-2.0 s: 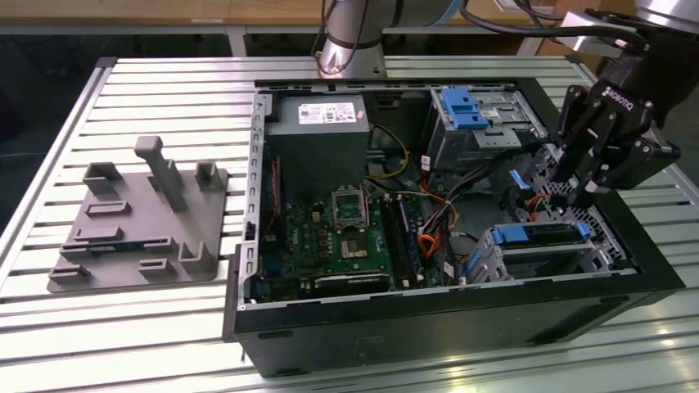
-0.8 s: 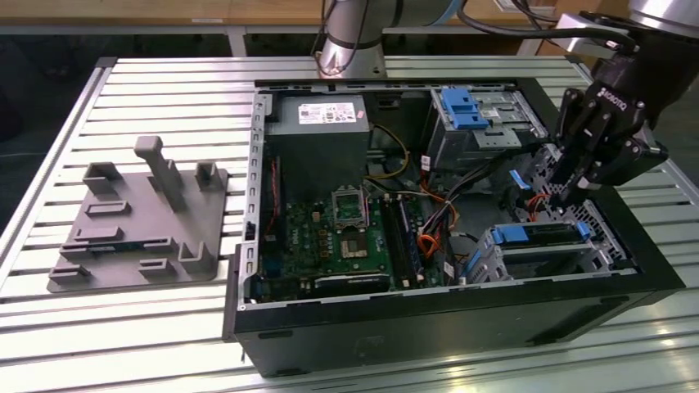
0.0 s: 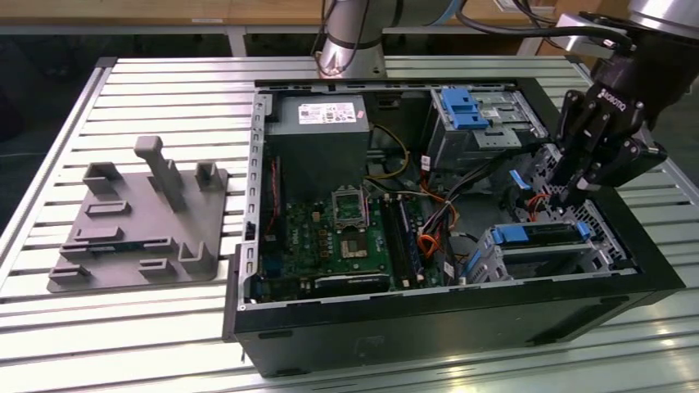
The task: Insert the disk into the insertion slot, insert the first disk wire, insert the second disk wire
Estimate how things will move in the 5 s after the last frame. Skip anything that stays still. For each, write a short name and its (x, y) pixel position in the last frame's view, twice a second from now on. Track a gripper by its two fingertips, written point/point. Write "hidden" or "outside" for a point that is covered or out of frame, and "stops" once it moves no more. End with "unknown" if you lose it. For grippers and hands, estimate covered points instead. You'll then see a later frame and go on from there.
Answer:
gripper: (555, 187)/(568, 204) (555, 189)/(568, 205) (554, 190)/(567, 206) (554, 190)/(566, 207) (554, 191)/(566, 207) (555, 194)/(564, 206) (555, 194)/(564, 206) (557, 197)/(563, 204) stops

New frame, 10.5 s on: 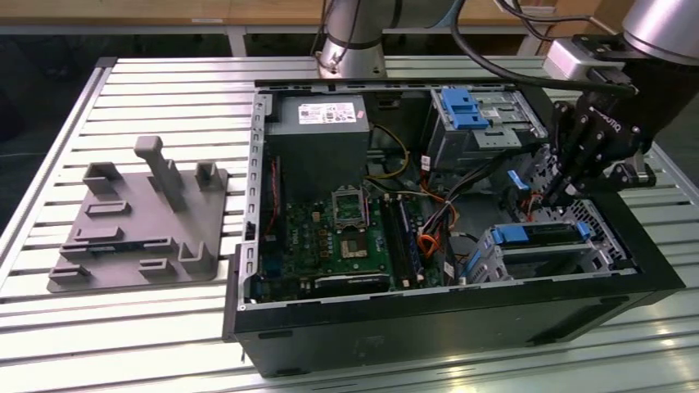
black power connector with red and orange wires: (543, 201) (545, 204) (546, 205) (547, 206) (548, 206) (550, 210) stops
gripper: (552, 199)/(555, 203) (556, 205)/(559, 209) (557, 205)/(560, 209) (559, 206)/(562, 210) (561, 206)/(564, 211) (565, 213)/(568, 218) stops

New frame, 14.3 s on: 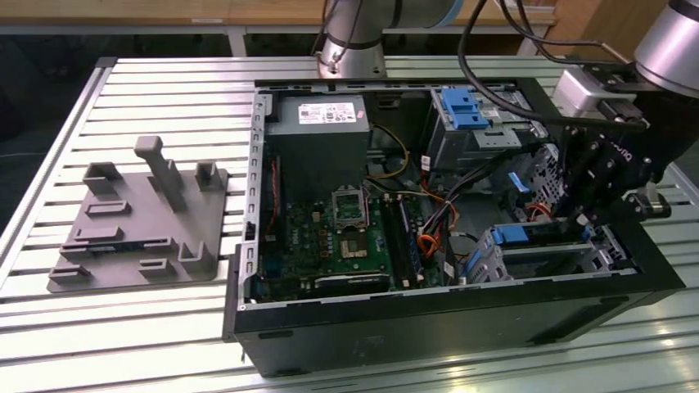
gripper: (560, 222)/(565, 230) (568, 207)/(578, 221) (577, 197)/(587, 211) (577, 196)/(588, 210) (578, 195)/(589, 209) (578, 195)/(589, 209) (579, 194)/(589, 208) (579, 194)/(590, 208) (578, 192)/(589, 206) stops

